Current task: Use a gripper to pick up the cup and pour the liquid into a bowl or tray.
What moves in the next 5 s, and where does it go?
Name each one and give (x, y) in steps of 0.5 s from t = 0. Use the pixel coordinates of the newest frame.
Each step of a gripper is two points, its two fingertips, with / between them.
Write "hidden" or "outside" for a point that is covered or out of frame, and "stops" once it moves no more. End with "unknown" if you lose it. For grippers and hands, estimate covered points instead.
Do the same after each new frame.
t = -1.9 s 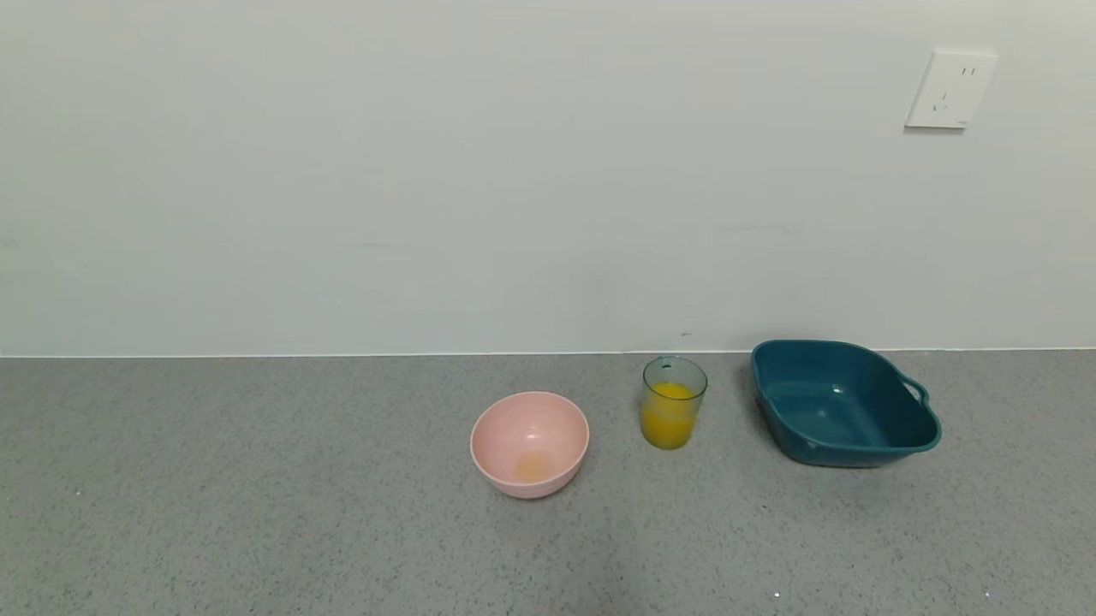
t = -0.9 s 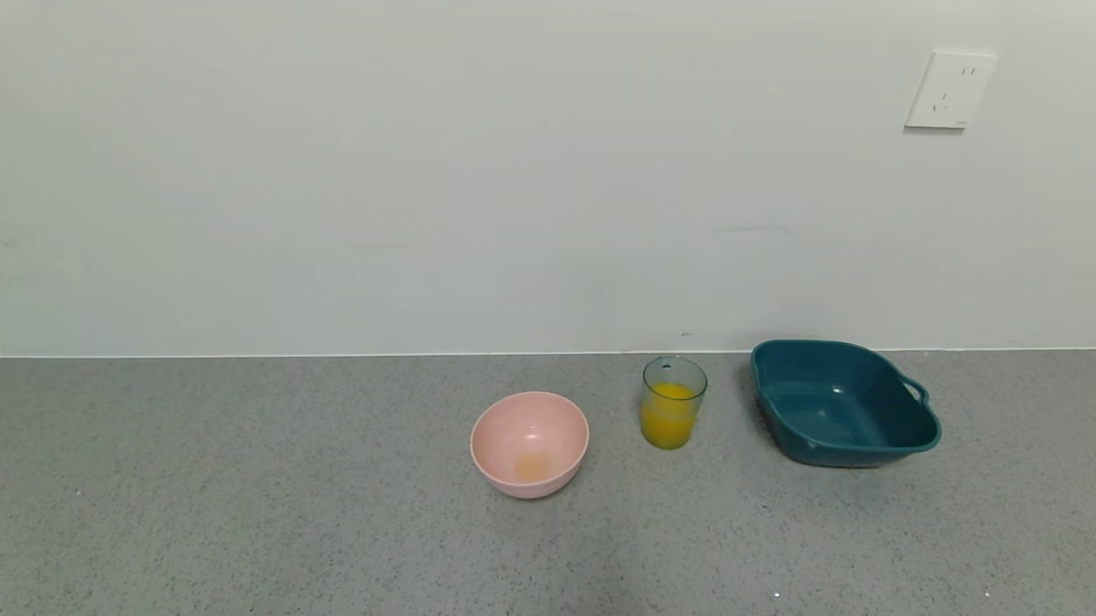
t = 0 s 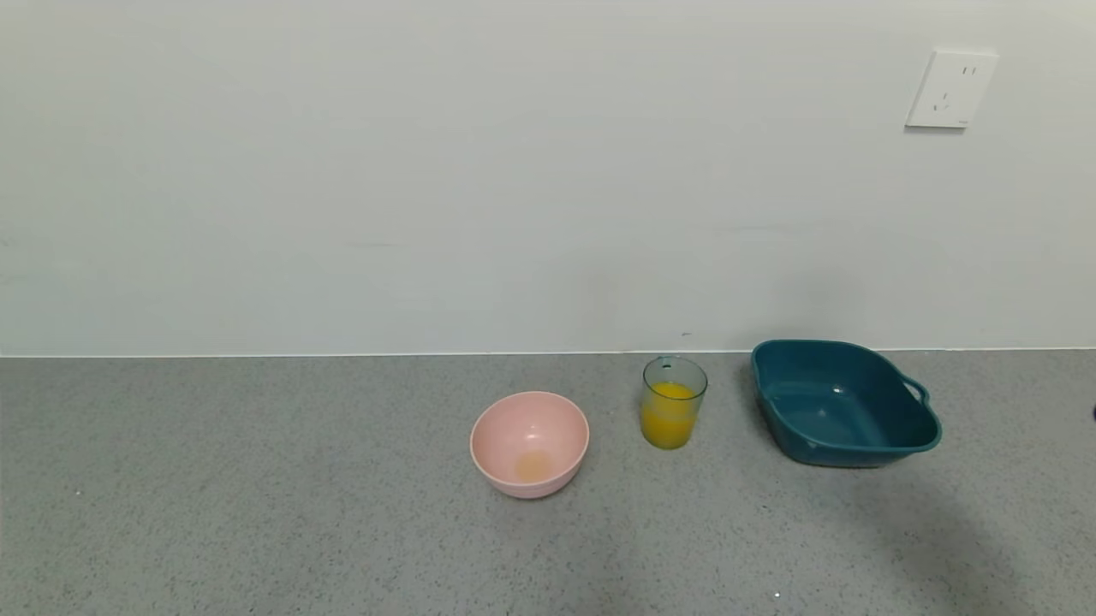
robot's right gripper: outside (909, 402)/(1003, 394) (765, 417)/(850, 404) (703, 439)/(779, 425) (670, 447)/(740, 434) (656, 434)/(723, 425) (647, 416)/(711, 411) (640, 412)/(703, 408) (639, 411)/(700, 406) (638, 403)/(699, 396) (636, 399)/(697, 392)

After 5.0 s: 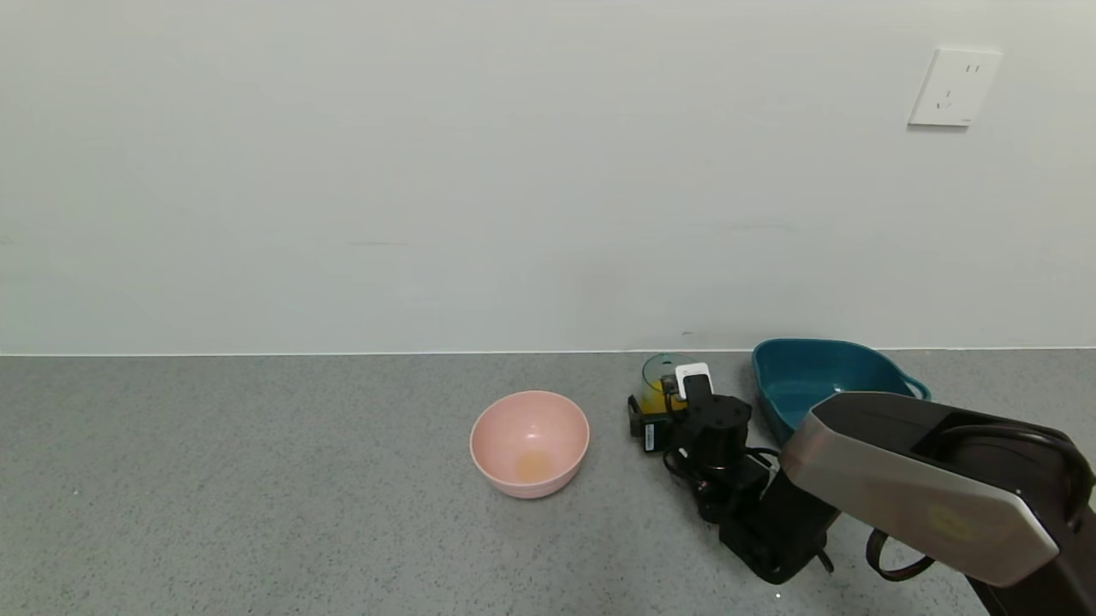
translucent blue-green cup: (668, 400) (669, 399) (670, 399) (672, 394) (679, 351) (716, 318) (779, 305) (853, 310) (903, 316) (926, 322) (932, 327)
robot's right gripper: (636, 399)/(697, 392) (644, 397)/(692, 392) (644, 397)/(692, 392) (644, 395)/(693, 390) (647, 364)/(698, 358) (674, 321)/(731, 316) (741, 308)/(800, 305) (813, 311)/(873, 310) (859, 320)/(921, 318) (892, 328)/(956, 323) (900, 335)/(964, 329)

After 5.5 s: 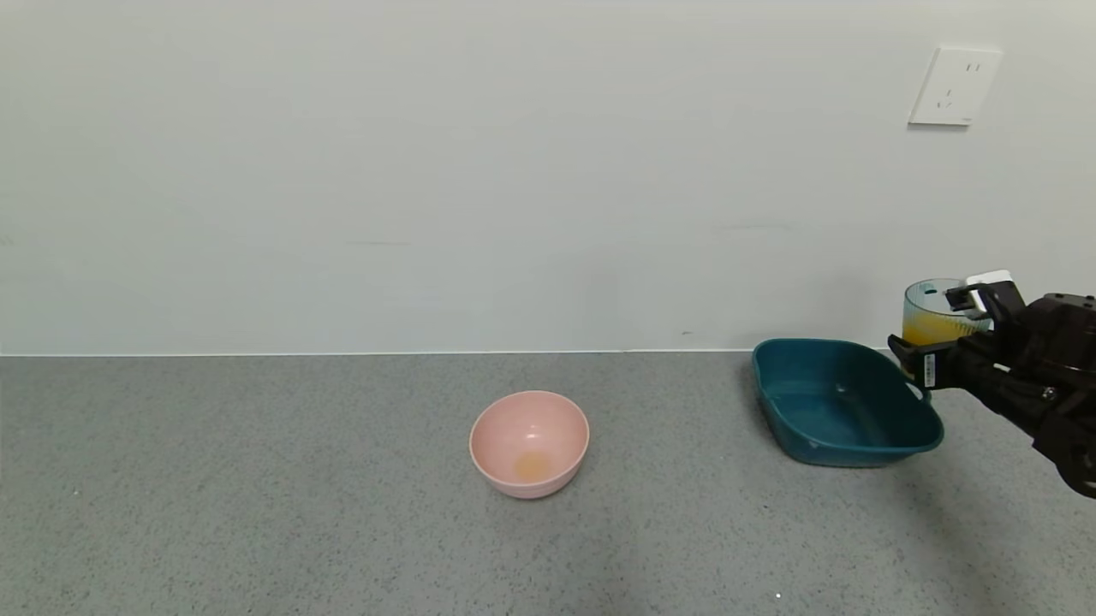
translucent blue-green cup: (938, 332) (933, 332) (928, 332) (923, 332) (920, 332) (917, 330) (916, 329) (916, 327) stops
robot's right gripper: (899, 340)/(962, 331) (898, 345)/(961, 330) (894, 350)/(955, 329) (892, 354)/(950, 327) (894, 356)/(950, 325) (894, 358)/(946, 323) (900, 358)/(949, 319) (904, 359)/(947, 315) (911, 356)/(949, 309) (916, 354)/(951, 305) (923, 351)/(953, 301)

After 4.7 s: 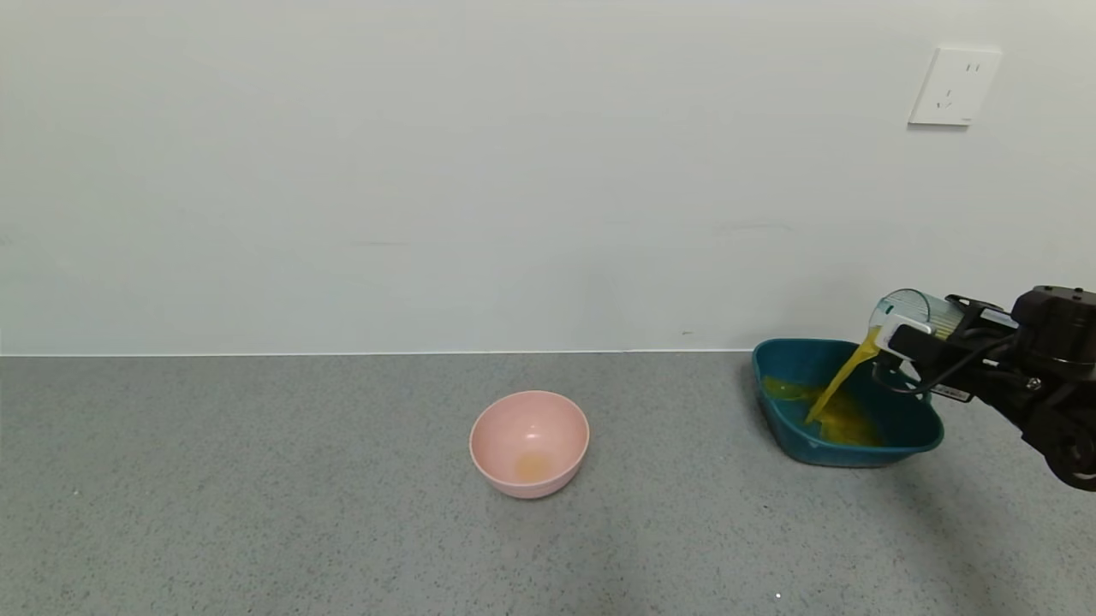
translucent blue-green cup: (921, 323) (924, 323) (923, 325) (919, 327) (916, 332) (914, 334) (917, 333) (932, 332) (946, 331) (961, 326) (977, 319)
robot's right gripper: (918, 353)/(951, 303) (926, 351)/(952, 300) (930, 349)/(949, 296) (932, 346)/(944, 292) (932, 351)/(935, 297) (933, 349)/(933, 295) (933, 351)/(933, 297) (939, 353)/(940, 299) (947, 363)/(974, 308) (955, 349)/(1007, 301) (953, 335)/(1026, 303)

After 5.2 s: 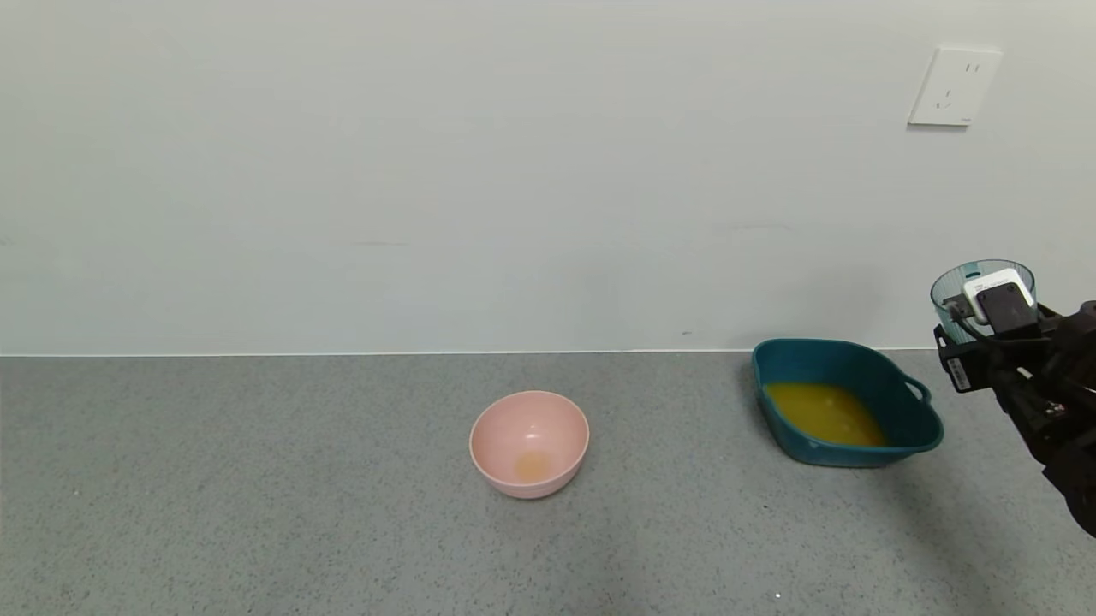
translucent blue-green cup: (983, 317) (911, 317) (819, 313) (735, 332) (692, 367) (673, 382) (666, 388) (662, 392) stops
robot's right gripper: (945, 332)/(1022, 309) (880, 331)/(952, 317) (794, 321)/(858, 309) (709, 335)/(766, 331) (666, 373)/(718, 369) (651, 390)/(701, 385) (638, 387)/(687, 383) (630, 397)/(678, 393) (628, 399)/(681, 394) (626, 398)/(684, 393) (627, 405)/(689, 401)

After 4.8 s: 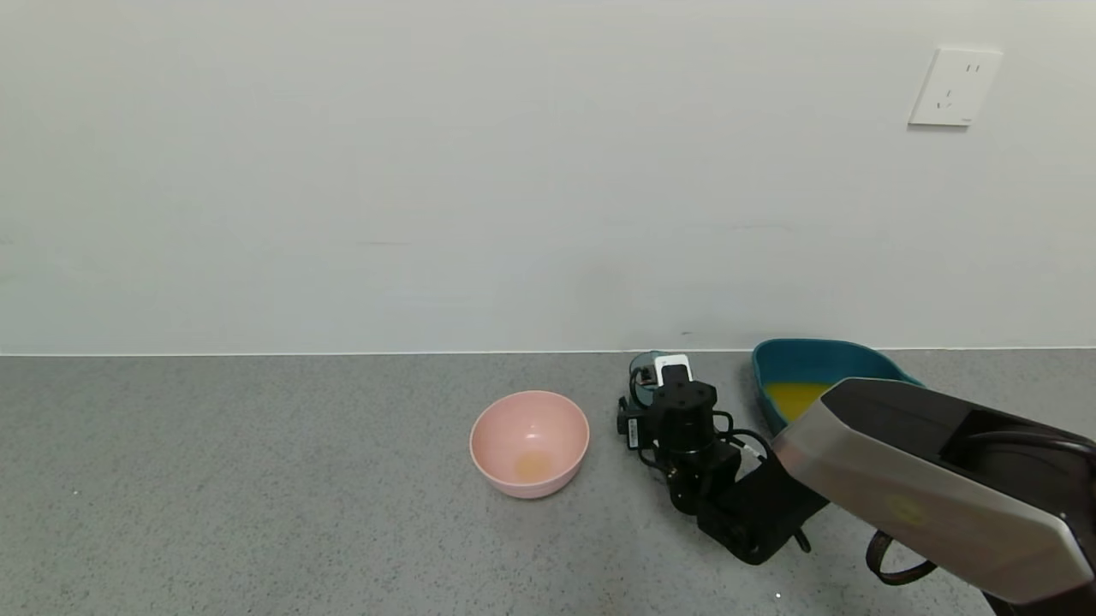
robot's right gripper: (626, 399)/(687, 394) (628, 398)/(694, 394) (646, 401)/(723, 390) (730, 422)/(822, 393) (896, 468)/(994, 422) outside outside outside outside outside outside

